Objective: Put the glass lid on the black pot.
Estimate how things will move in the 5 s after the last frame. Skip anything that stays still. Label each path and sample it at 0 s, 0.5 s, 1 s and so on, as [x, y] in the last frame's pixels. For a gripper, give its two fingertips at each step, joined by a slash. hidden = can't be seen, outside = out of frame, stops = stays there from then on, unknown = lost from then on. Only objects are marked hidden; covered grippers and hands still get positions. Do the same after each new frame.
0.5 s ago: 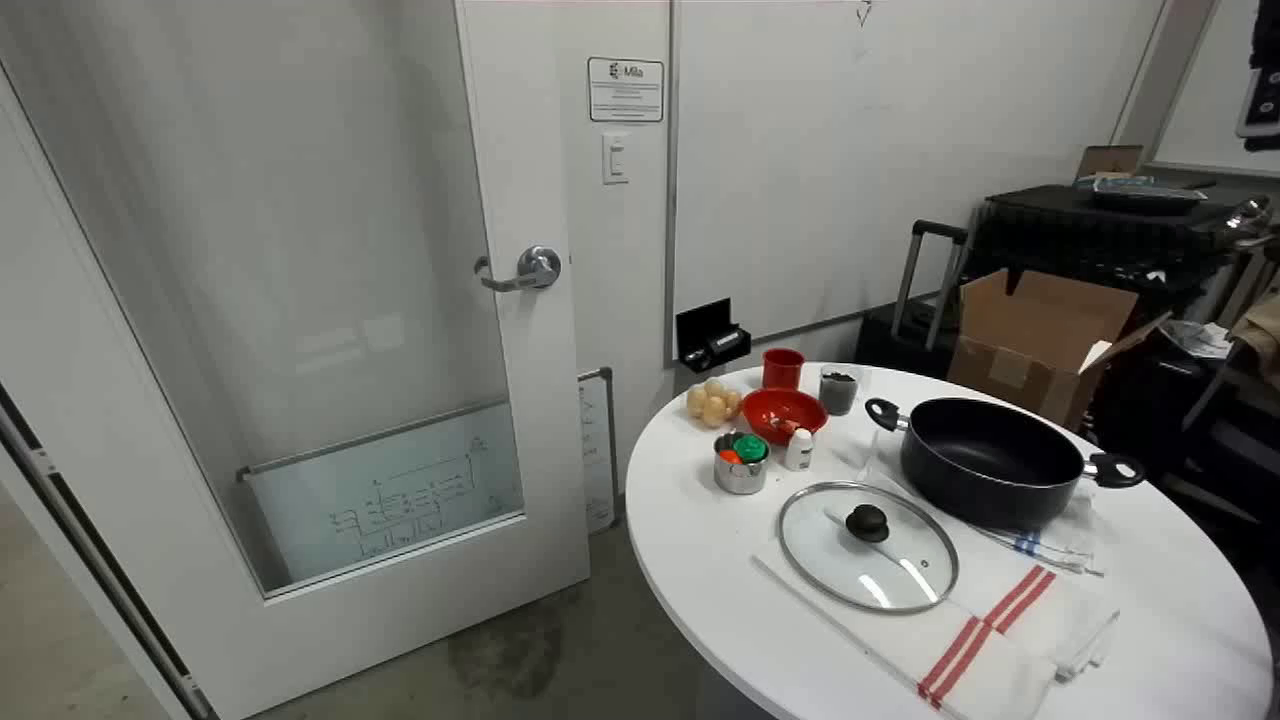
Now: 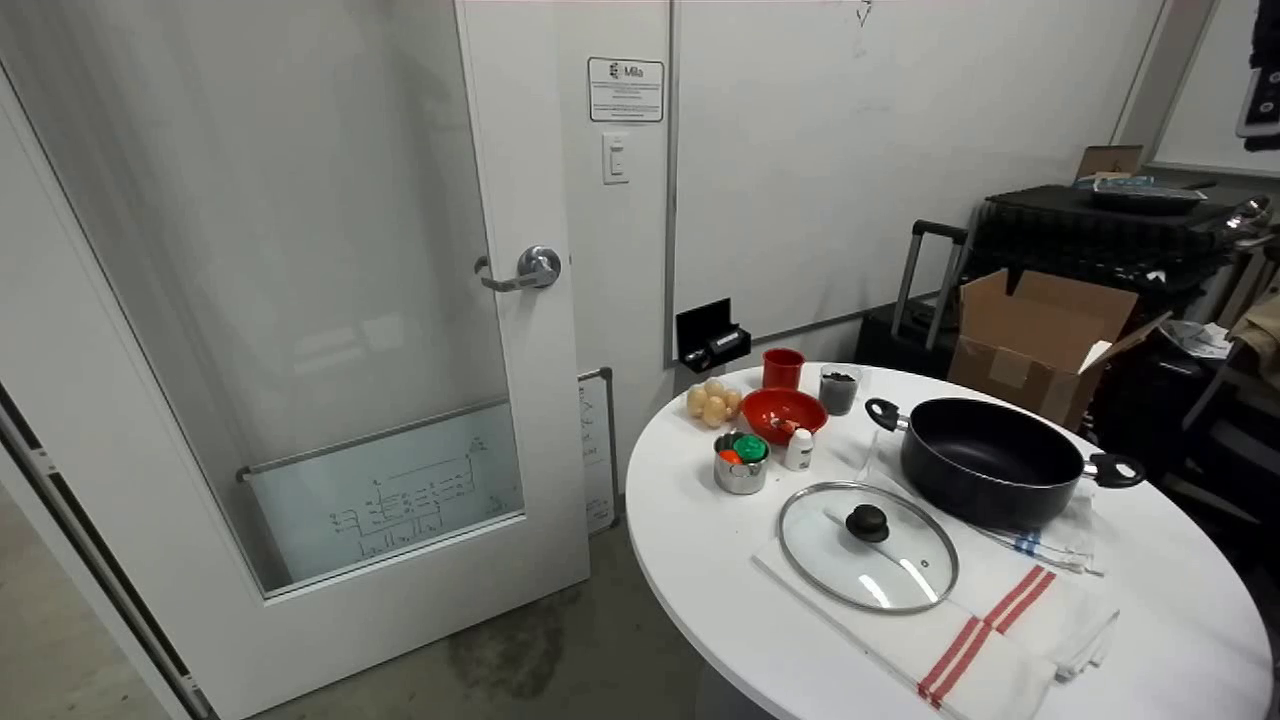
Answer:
glass lid with black knob: [868, 546] [868, 546] [868, 546] [868, 546] [868, 546] [868, 546] [868, 546] [868, 546] [868, 546] [863, 540] [858, 518]
gripper: [1260, 145]/[1252, 133] [1221, 183]/[1203, 182] [1100, 311]/[1063, 334] [1011, 397]/[972, 427] [942, 440]/[904, 471] [897, 460]/[858, 488] [890, 484]/[848, 510] [890, 499]/[848, 524] [885, 507]/[851, 527] [878, 511]/[856, 524] [861, 489]/[838, 501]

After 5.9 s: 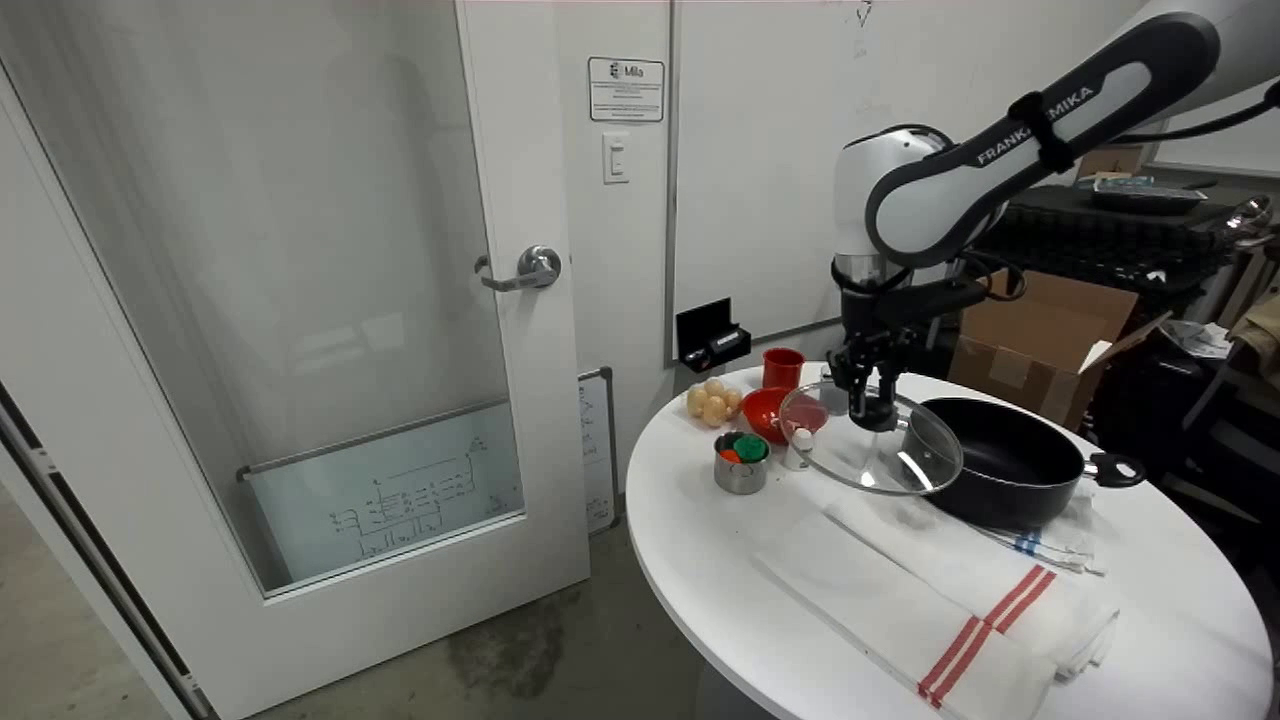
glass lid with black knob: [870, 438] [931, 404] [979, 401] [997, 407] [1005, 418] [1003, 430] [1002, 437] stops
gripper: [886, 404]/[861, 413] [946, 372]/[919, 380] [995, 372]/[965, 377] [1017, 377]/[986, 380] [1022, 392]/[990, 394] [1020, 406]/[989, 407] stops

